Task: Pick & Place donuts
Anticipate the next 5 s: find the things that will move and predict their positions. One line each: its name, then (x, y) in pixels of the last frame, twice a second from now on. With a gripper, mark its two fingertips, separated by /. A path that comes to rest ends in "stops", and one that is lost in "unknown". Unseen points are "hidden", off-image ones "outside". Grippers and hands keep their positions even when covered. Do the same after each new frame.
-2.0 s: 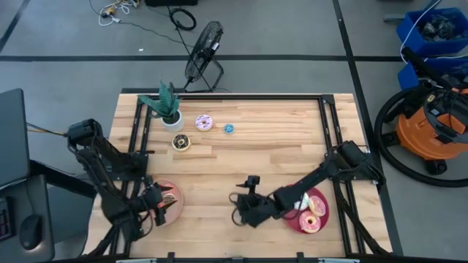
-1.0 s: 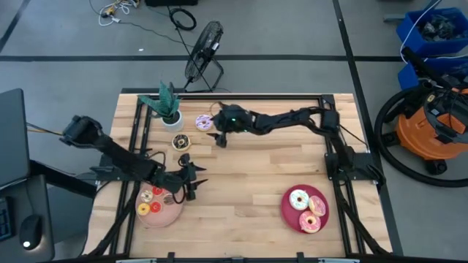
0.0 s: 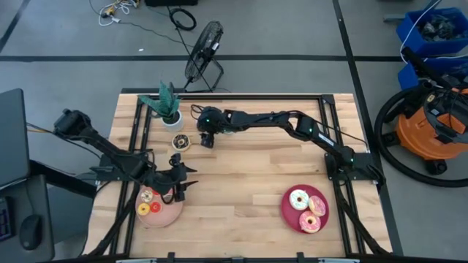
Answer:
purple striped donut: hidden hidden hidden hidden (268, 176) (287, 205) (291, 208) (295, 207) (300, 207) stops
white sprinkled donut: (299, 199) (299, 199) (299, 199) (299, 199) (299, 199) (300, 199) (303, 196) (307, 196) stops
pink frosted donut: (317, 206) (317, 206) (317, 206) (317, 206) (317, 206) (317, 205) (320, 205) (322, 205) (325, 205) stops
robot's left gripper: (197, 171)/(198, 181) (197, 174)/(197, 184) (196, 178)/(196, 188) (194, 182)/(193, 192) (193, 176)/(194, 186) (196, 169)/(197, 179) (196, 168)/(198, 178) (196, 168)/(198, 178) (196, 168)/(198, 178) (196, 168)/(198, 178) (197, 159)/(200, 168)
robot's right gripper: (200, 134)/(203, 123) (203, 131)/(204, 124) (202, 130)/(202, 128) (214, 135)/(214, 134) (265, 181)/(266, 180) (288, 216)/(288, 215) (292, 213)/(293, 212) (294, 212)/(295, 211) (297, 219)/(300, 211) (283, 207)/(287, 193) (250, 189)/(250, 177)

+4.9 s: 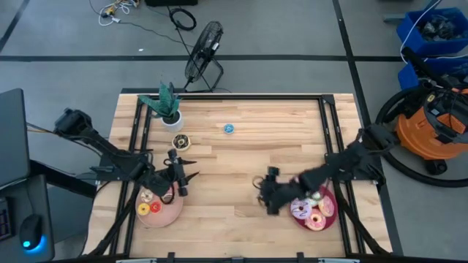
small blue donut: (229, 129) (229, 129) (229, 129) (229, 129) (229, 129) (229, 131) (227, 144) (225, 157) (226, 170) stops
robot's left gripper: (197, 162)/(199, 172) (196, 142)/(200, 151) (196, 139)/(201, 147) (196, 139)/(201, 147) (197, 140)/(201, 148) (197, 140)/(201, 148) (197, 140)/(201, 148) (199, 146)/(204, 154) (216, 161)/(219, 170) (221, 167)/(223, 174) (223, 170)/(224, 174)
robot's right gripper: (258, 197)/(259, 185) (234, 146)/(236, 135) (226, 132)/(232, 118) (229, 132)/(234, 118) (228, 136)/(230, 126) (230, 132)/(230, 128) (228, 131)/(228, 130) (227, 155)/(227, 155) (228, 174)/(228, 174) stops

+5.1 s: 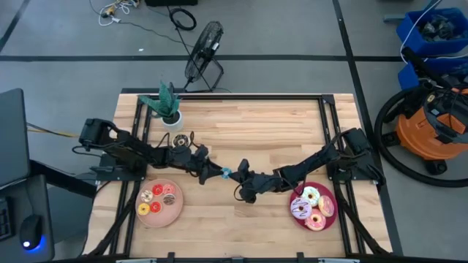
small blue donut: (226, 173) (226, 173) (227, 173) (220, 180) (185, 206) hidden hidden hidden (162, 213) stops
robot's left gripper: (223, 170)/(223, 173) (223, 170)/(223, 175) (223, 172)/(224, 173) (221, 178)/(221, 178) (183, 202)/(183, 203) (161, 215)/(161, 215) (164, 212)/(165, 213) (161, 210)/(164, 216) (177, 182)/(179, 190) (178, 149)/(186, 156) (181, 139)/(189, 146)
robot's right gripper: (229, 175)/(229, 175) (229, 174)/(229, 174) (229, 175)/(229, 175) (233, 177)/(231, 172) (231, 184)/(229, 176) (229, 192)/(227, 184) stops

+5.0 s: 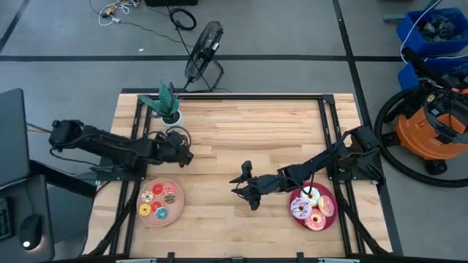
chocolate sprinkled donut: (181, 142) (192, 145) (207, 153) (236, 180) (244, 187) (246, 187) (249, 188) (273, 191) (305, 188) (312, 188) (309, 193)
robot's left gripper: (181, 139)/(189, 146) (181, 141)/(188, 148) (212, 156)/(213, 158) (235, 184)/(235, 185) (244, 191)/(243, 192) (245, 190)/(244, 192) (245, 189)/(243, 193) (237, 166)/(235, 177) stops
robot's right gripper: (232, 191)/(230, 183) (232, 191)/(230, 183) (243, 181)/(242, 172) (259, 184)/(260, 176) (257, 191)/(252, 180) (253, 189)/(247, 184) (253, 188)/(252, 188) (271, 193)/(271, 192) (313, 189)/(314, 188) (318, 192)/(318, 191) (316, 197)/(316, 192)

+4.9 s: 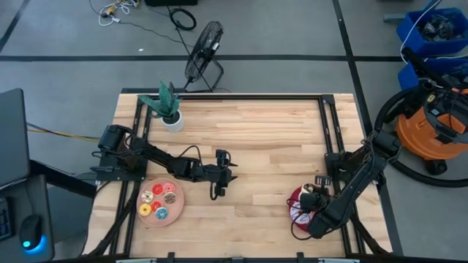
robot's left gripper: (237, 165)/(237, 176) (237, 165)/(237, 176) (235, 163)/(235, 173) (228, 139)/(228, 140) (202, 135)/(202, 135) (189, 140)/(189, 140) (188, 144)/(188, 145) (182, 139)/(182, 139) (181, 141)/(181, 141) (181, 138)/(181, 139) (182, 147)/(182, 147)
robot's right gripper: (316, 196)/(316, 192) (311, 207)/(312, 197) (273, 199)/(274, 195) (260, 176)/(260, 175) (280, 160)/(280, 159) (291, 158)/(291, 158) (292, 156)/(292, 156) (294, 146)/(294, 146) (293, 144)/(293, 144) (298, 133)/(298, 133) (292, 144)/(292, 144)

